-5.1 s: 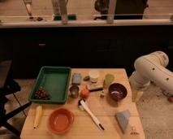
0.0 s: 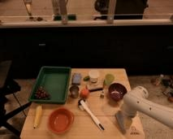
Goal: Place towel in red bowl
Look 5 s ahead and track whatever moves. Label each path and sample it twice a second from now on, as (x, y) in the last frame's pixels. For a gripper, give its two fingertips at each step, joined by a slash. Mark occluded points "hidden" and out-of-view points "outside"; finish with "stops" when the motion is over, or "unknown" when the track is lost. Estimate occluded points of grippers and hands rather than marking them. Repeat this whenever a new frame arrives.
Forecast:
gray folded towel: (122, 121) (119, 120) (116, 119) (113, 119) (110, 118) (106, 117) (103, 116) (100, 115) (97, 114) (94, 113) (91, 112)
robot's right gripper: (126, 128)/(120, 108) (126, 129)/(120, 109) (125, 128)/(121, 112) (124, 126)/(121, 115) (124, 123)/(122, 118) (121, 118)/(121, 116) (118, 115)/(118, 113) (113, 114)/(112, 112) (107, 114)/(106, 112) (100, 114)/(100, 112) (91, 114)/(90, 112)

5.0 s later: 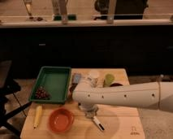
gray folded towel: (91, 112) (87, 112) (84, 111) (80, 110) (77, 109) (73, 108) (70, 108) (66, 107) (63, 106) (59, 105) (56, 104)
robot's right gripper: (91, 114)/(90, 112) (81, 114)/(80, 112) (74, 114)/(73, 112) (68, 115)/(67, 113) (60, 116)/(60, 114) (58, 114)/(58, 113) (57, 115)/(56, 113) (56, 114)/(55, 113) (55, 113)/(54, 111) (54, 111)/(53, 110) (53, 109)/(53, 107)

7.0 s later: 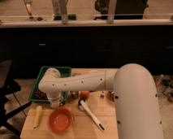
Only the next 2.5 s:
gray folded towel: (58, 102) (57, 98) (56, 100) (57, 101) (58, 102) (59, 103)

